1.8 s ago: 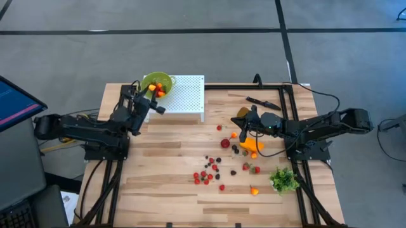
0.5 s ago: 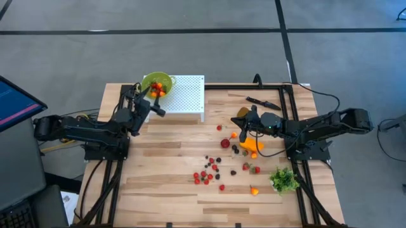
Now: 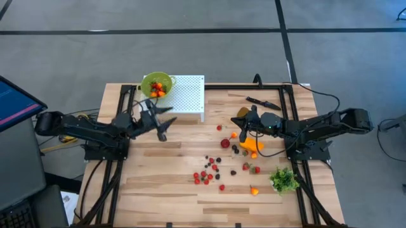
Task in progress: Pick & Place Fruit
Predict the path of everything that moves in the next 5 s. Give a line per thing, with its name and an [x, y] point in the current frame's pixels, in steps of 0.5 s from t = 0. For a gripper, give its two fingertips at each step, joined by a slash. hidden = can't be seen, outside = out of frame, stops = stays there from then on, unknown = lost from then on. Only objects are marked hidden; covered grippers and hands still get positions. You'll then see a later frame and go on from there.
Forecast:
red raspberry: [197, 182] [197, 182] [197, 182] [197, 182] [197, 182] [197, 182] [197, 182] [197, 183] [197, 149] [179, 96] [171, 83]
robot's left gripper: [174, 109]/[178, 118] [182, 131]/[182, 141] [186, 149]/[185, 158] [184, 169]/[182, 177] [189, 176]/[187, 183] [193, 179]/[192, 186] [193, 182]/[193, 184] [193, 183]/[193, 183] [197, 155]/[197, 155] [176, 94]/[176, 94] [165, 82]/[165, 82]

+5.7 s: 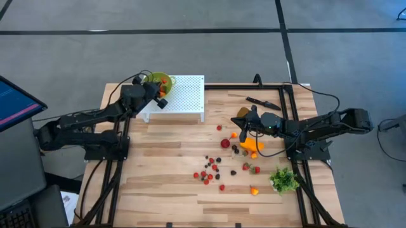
robot's left gripper: [161, 83]/[162, 83] [156, 77]/[161, 81] [184, 129]/[183, 135] [192, 163]/[188, 172] [194, 165]/[190, 177] [197, 170]/[192, 181] [201, 172]/[197, 183] [200, 174]/[197, 181] [199, 176]/[197, 181] [195, 156]/[195, 158] [190, 163]/[187, 171]

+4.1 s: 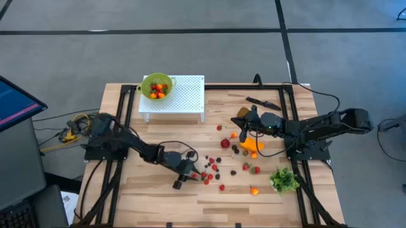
red raspberry: [194, 176] [194, 176] [194, 176] [194, 176] [194, 176] [194, 176] [194, 176] [194, 177] [194, 178] [190, 165] [177, 134]
robot's left gripper: [201, 176]/[199, 181] [191, 158]/[190, 161] [192, 163]/[188, 172] [191, 168]/[186, 178] [194, 172]/[190, 182] [198, 173]/[194, 183] [199, 175]/[195, 185] [198, 177]/[195, 183] [197, 178]/[195, 183] [202, 163]/[200, 169] [166, 86]/[171, 90]

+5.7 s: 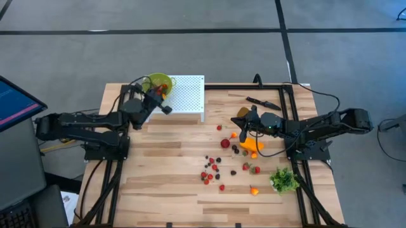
red raspberry: [206, 182] [206, 182] [206, 182] [206, 182] [206, 182] [206, 182] [207, 181] [206, 182] [205, 160] [189, 109] [167, 83]
robot's left gripper: [164, 85]/[166, 86] [190, 131]/[191, 143] [191, 169]/[187, 181] [196, 169]/[194, 181] [202, 174]/[199, 186] [201, 178]/[200, 183] [201, 180]/[201, 180] [201, 181]/[201, 181] [199, 158]/[199, 158] [183, 109]/[183, 109] [161, 86]/[161, 86]

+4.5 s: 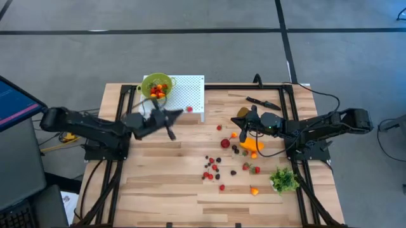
red raspberry: [189, 109] [167, 83] [161, 86] [156, 89] stops
robot's left gripper: [183, 109]/[183, 109] [161, 86]/[161, 86] [154, 85]/[154, 85] [152, 84]/[156, 87] [169, 101]/[176, 108] [190, 154]/[187, 164] [192, 175]/[188, 183] [199, 177]/[196, 185] [203, 176]/[201, 184] [206, 178]/[204, 185] [205, 180]/[204, 183]

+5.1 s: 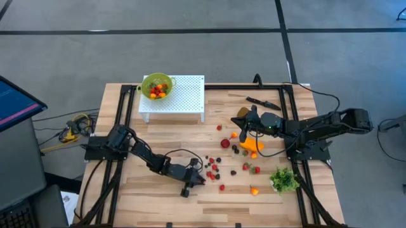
dark blueberry: [202, 182] [202, 182] [200, 142] [169, 105] [156, 90] stops
robot's left gripper: [205, 181]/[204, 183] [205, 181]/[204, 183] [203, 140]/[204, 142] [166, 88]/[168, 89] [158, 86]/[160, 88] [155, 85]/[162, 89] [172, 102]/[177, 109] [187, 152]/[185, 160] [187, 157]/[185, 165] [186, 151]/[184, 159] [181, 147]/[180, 156]
robot's right gripper: [231, 119]/[231, 118] [231, 119]/[231, 118] [231, 119]/[231, 118] [231, 119]/[231, 118] [231, 119]/[231, 118] [231, 119]/[231, 118] [231, 119]/[231, 118] [231, 119]/[231, 118] [231, 119]/[231, 119] [228, 116]/[228, 116] [216, 136]/[217, 136]

